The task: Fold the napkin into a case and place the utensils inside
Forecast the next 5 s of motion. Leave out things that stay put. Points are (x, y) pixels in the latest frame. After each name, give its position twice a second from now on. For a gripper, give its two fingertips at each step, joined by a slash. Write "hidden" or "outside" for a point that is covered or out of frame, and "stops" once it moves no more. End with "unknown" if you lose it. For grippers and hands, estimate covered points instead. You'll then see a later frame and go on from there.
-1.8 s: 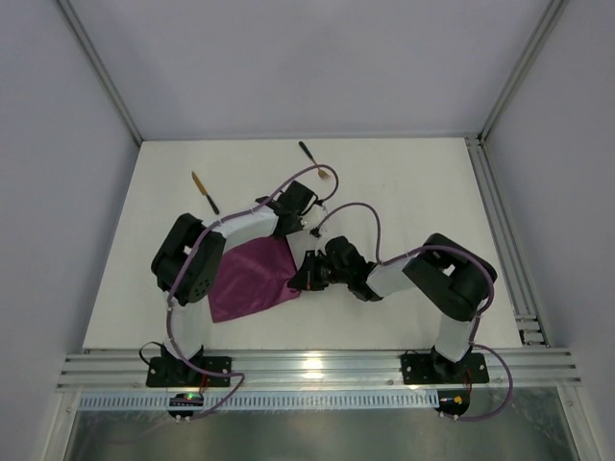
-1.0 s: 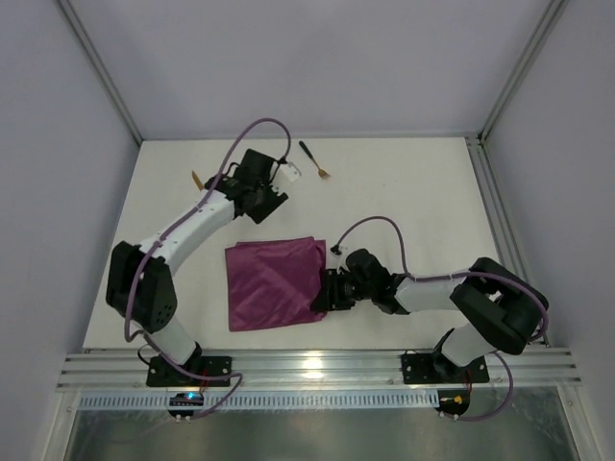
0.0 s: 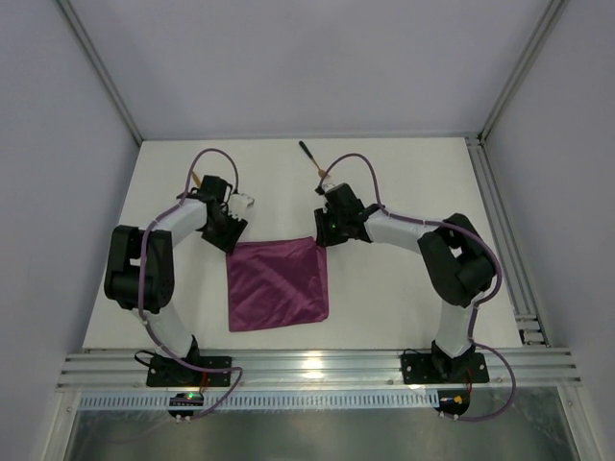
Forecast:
robot's left gripper: (221, 247)/(232, 253) (231, 250)/(231, 250) (238, 243)/(238, 243) (238, 241)/(239, 241) (242, 240)/(243, 241) (239, 218)/(248, 225) (248, 232)/(255, 237) (250, 241)/(250, 241) stops
robot's right gripper: (319, 243)/(325, 241) (321, 243)/(323, 243) (320, 235)/(321, 235) (321, 229)/(328, 228) (316, 234)/(324, 233) (320, 235)/(321, 235) (319, 235)/(321, 235) (321, 235)/(324, 234) (312, 229)/(319, 226) (303, 243)/(309, 238) (305, 238)/(311, 232)

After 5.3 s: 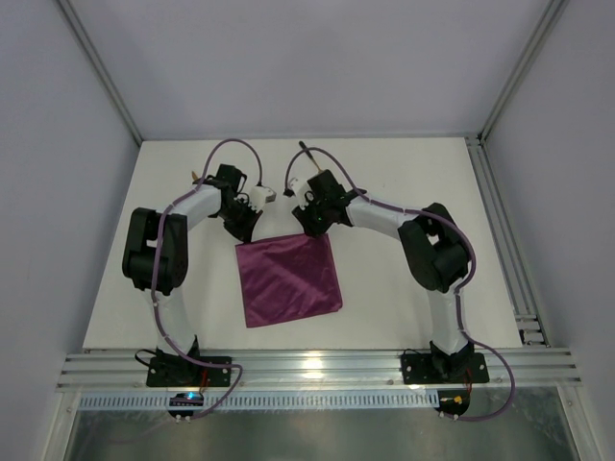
robot's left gripper: (250, 242)/(250, 242) (250, 242)/(250, 242) (250, 242)/(250, 242) (249, 242)/(249, 242) (244, 238)/(248, 241) (234, 214)/(242, 220) (245, 238)/(249, 241) (242, 237)/(249, 242) (258, 265)/(264, 284) (258, 301)/(255, 326) (258, 305)/(257, 313)
robot's right gripper: (306, 234)/(312, 228) (312, 236)/(312, 236) (317, 237)/(317, 237) (323, 239)/(323, 238) (319, 237)/(324, 231) (321, 223)/(324, 221) (323, 239)/(324, 239) (324, 236)/(326, 235) (326, 227)/(332, 225) (330, 247)/(336, 245) (330, 251)/(336, 250)

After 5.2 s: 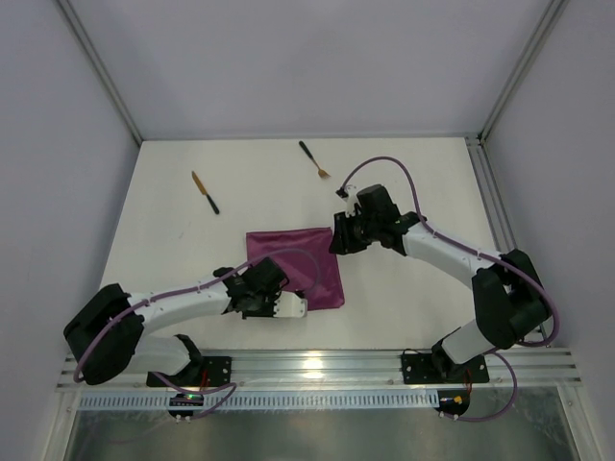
robot's left gripper: (258, 306)/(258, 307) (260, 296)/(260, 296) (260, 292)/(260, 292) (260, 293)/(260, 293) (260, 293)/(260, 293) (253, 289)/(255, 304) (252, 288)/(256, 310) (256, 266)/(268, 294) (275, 262)/(283, 294) (267, 267)/(270, 277) (256, 276)/(256, 277)
robot's right gripper: (330, 250)/(336, 249) (320, 263)/(325, 257) (314, 313)/(319, 295) (310, 310)/(315, 292) (306, 297)/(307, 294) (305, 305)/(305, 305) (302, 300)/(302, 300) (301, 292)/(301, 292) stops

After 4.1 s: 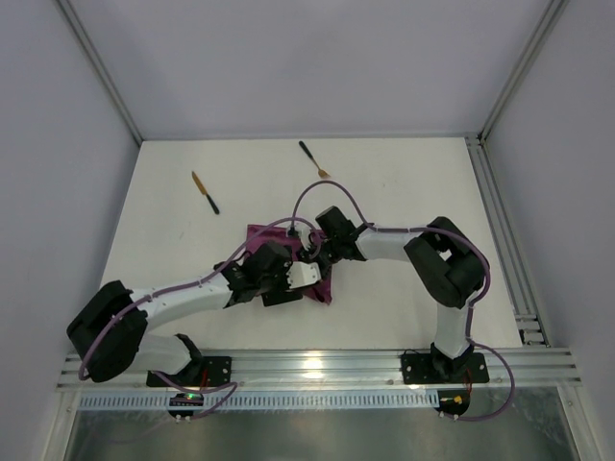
purple napkin: (293, 261) (293, 261) (293, 261) (293, 261) (293, 261) (291, 261) (286, 263) (279, 266) (273, 270) (273, 270) (271, 265)
robot's left gripper: (273, 262)/(280, 290) (258, 262)/(261, 272) (256, 279)/(256, 279) (256, 280)/(256, 280) (257, 278)/(257, 278) (256, 279)/(256, 279) (246, 295)/(246, 295) (239, 287)/(239, 287) (238, 288)/(238, 288) (237, 286)/(237, 286) (234, 278)/(234, 278)
robot's right gripper: (297, 290)/(297, 290) (300, 292)/(300, 292) (299, 292)/(301, 290) (314, 290)/(322, 277) (323, 312)/(335, 291) (327, 302)/(329, 298) (316, 315)/(316, 315) (314, 307)/(315, 307) (313, 287)/(317, 281) (291, 264)/(291, 264) (292, 270)/(292, 270)

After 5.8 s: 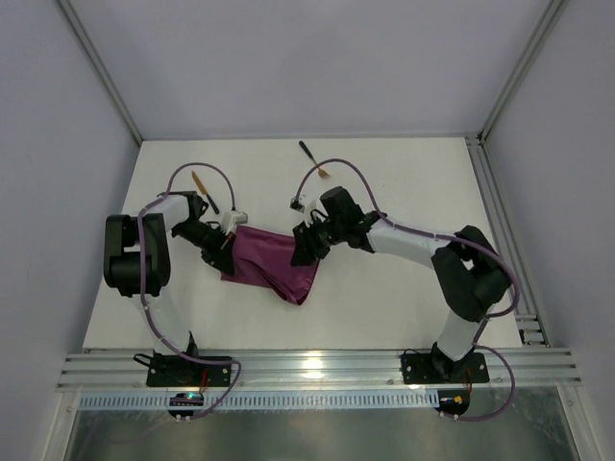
purple napkin: (271, 262) (271, 262) (271, 262) (270, 259) (271, 258) (272, 257) (272, 252) stops
robot's left gripper: (234, 274)/(234, 274) (234, 273)/(234, 273) (234, 272)/(234, 272) (234, 274)/(234, 274) (233, 269)/(234, 271) (235, 262)/(238, 265) (235, 260)/(235, 260) (234, 259)/(234, 259) (234, 258)/(234, 258) stops
robot's right gripper: (292, 263)/(298, 256) (302, 313)/(308, 286) (293, 314)/(298, 287) (286, 290)/(288, 284) (295, 276)/(295, 276) (299, 277)/(299, 277) (299, 273)/(305, 268) (301, 260)/(303, 259) (300, 254)/(310, 250) (306, 253)/(306, 253) (307, 256)/(307, 256)

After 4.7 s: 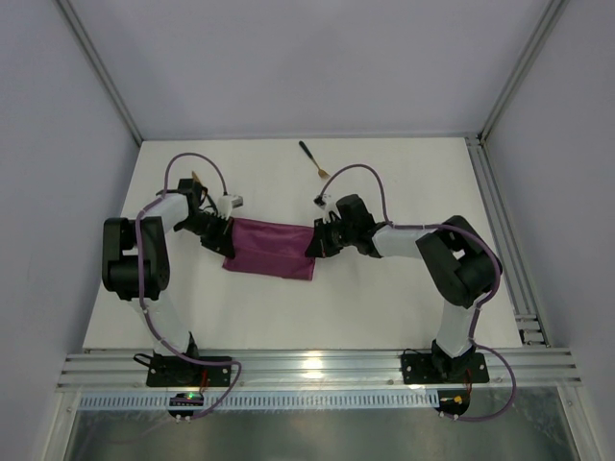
robot's left gripper: (234, 256)/(234, 256) (230, 248)/(238, 252) (260, 235)/(268, 246) (302, 264)/(308, 277) (304, 270)/(304, 272) (302, 269)/(303, 270) (303, 264)/(304, 266) (302, 266)/(303, 269) stops
robot's right gripper: (307, 254)/(307, 254) (307, 258)/(307, 258) (306, 257)/(306, 257) (305, 258)/(305, 258) (305, 258)/(305, 258) (306, 259)/(308, 258) (310, 255)/(317, 253) (314, 240)/(321, 240) (309, 254)/(316, 254) (307, 258)/(312, 259) (307, 256)/(307, 256)

